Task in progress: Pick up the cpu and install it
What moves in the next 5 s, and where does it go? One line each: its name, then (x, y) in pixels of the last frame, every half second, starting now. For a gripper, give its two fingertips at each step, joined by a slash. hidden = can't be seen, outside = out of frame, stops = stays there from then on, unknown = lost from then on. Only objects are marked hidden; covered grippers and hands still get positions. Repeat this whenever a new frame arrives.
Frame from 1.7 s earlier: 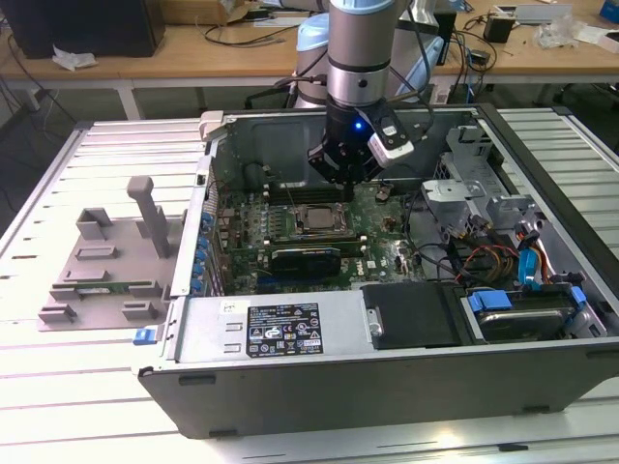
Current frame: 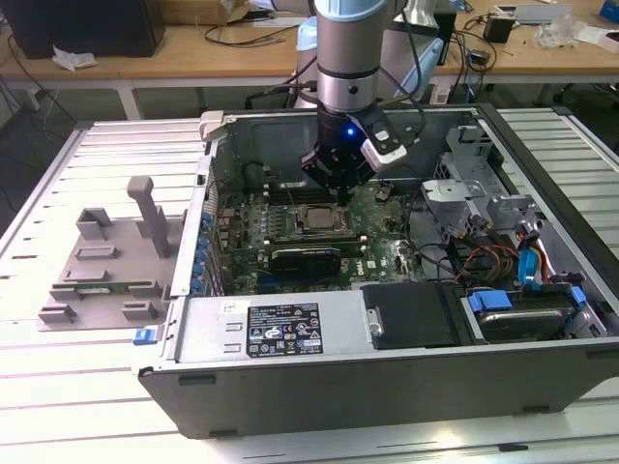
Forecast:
metal CPU socket locking lever: (338, 218) (336, 218) (333, 218) (330, 218) (326, 220) (323, 221) (320, 223) (318, 225) stops
gripper: (341, 204)/(341, 204) (338, 208)/(338, 208) (335, 211)/(334, 211) (329, 212)/(329, 212) (322, 212)/(322, 212) (318, 214)/(317, 214) (310, 216)/(310, 216) (305, 218)/(304, 218) (302, 220)/(302, 220) stops

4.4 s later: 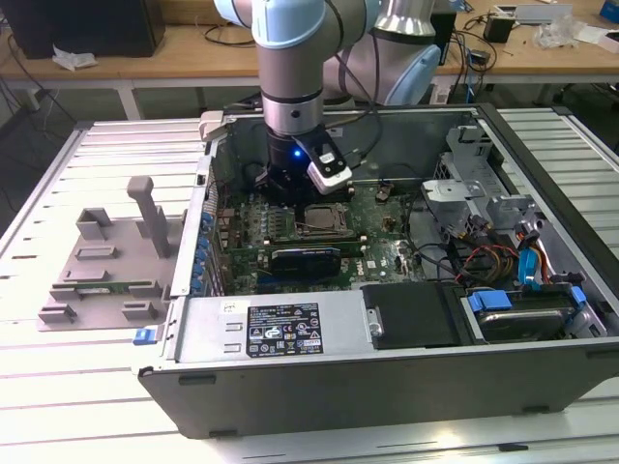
gripper: (299, 220)/(299, 220) (298, 221)/(297, 221) (298, 220)/(297, 220) (298, 215)/(297, 215) (298, 214)/(297, 214) (305, 214)/(305, 214) (316, 213)/(315, 213) (321, 213)/(320, 213) (321, 207)/(321, 207) stops

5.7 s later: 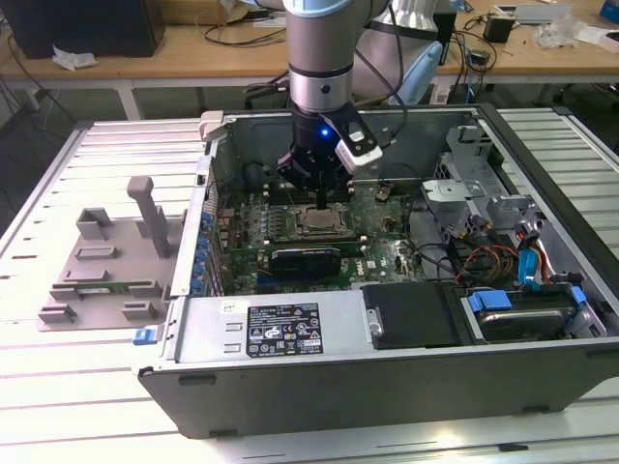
gripper: (321, 206)/(321, 207) (321, 199)/(321, 199) (322, 193)/(321, 193) (313, 193)/(313, 193) (292, 192)/(291, 192) (277, 191)/(277, 191) (273, 186)/(272, 186) (272, 178)/(271, 178) (272, 176)/(271, 176) (274, 177)/(273, 177) (279, 178)/(278, 178)

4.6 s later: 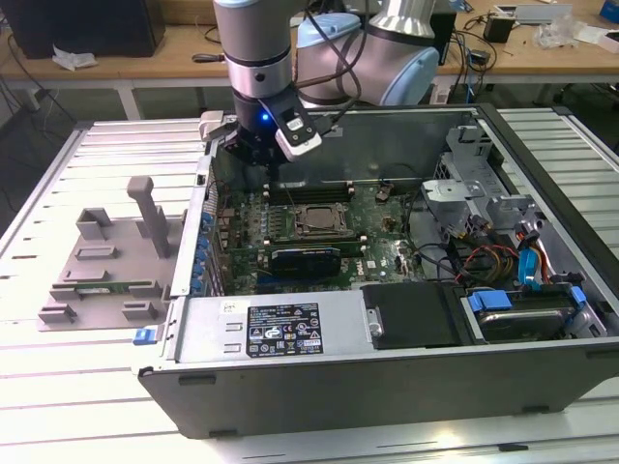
thin metal CPU socket lever: (290, 195) (291, 194) (294, 194) (300, 194) (306, 195) (312, 195) stops
gripper: (275, 177)/(274, 177) (280, 178)/(279, 178) (287, 179)/(286, 179) (295, 180)/(295, 180) (299, 180)/(299, 180) (300, 182)/(300, 182) (306, 185)/(305, 185) (309, 186)/(309, 186) (311, 188)/(310, 188) (313, 190)/(313, 190) (315, 191)/(315, 191)

